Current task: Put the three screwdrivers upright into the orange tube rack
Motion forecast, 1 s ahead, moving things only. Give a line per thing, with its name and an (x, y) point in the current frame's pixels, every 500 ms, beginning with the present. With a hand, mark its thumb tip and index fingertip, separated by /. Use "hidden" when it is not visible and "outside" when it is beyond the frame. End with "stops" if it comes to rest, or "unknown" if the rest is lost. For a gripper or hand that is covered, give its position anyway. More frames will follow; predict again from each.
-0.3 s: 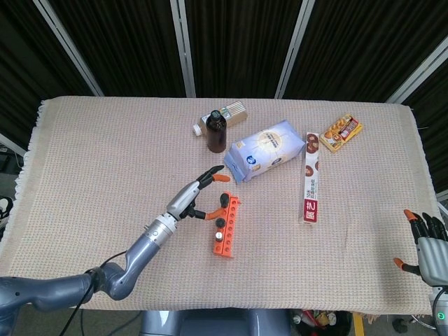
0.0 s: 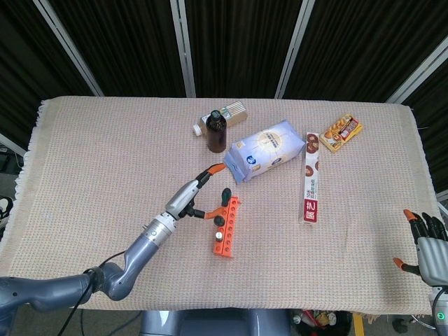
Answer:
left robot hand: (224, 209)/(225, 165) (217, 204)/(216, 156) (164, 183)/(171, 156)
right robot hand: (393, 259)/(404, 210) (393, 258)/(403, 209) (387, 251)/(393, 203)

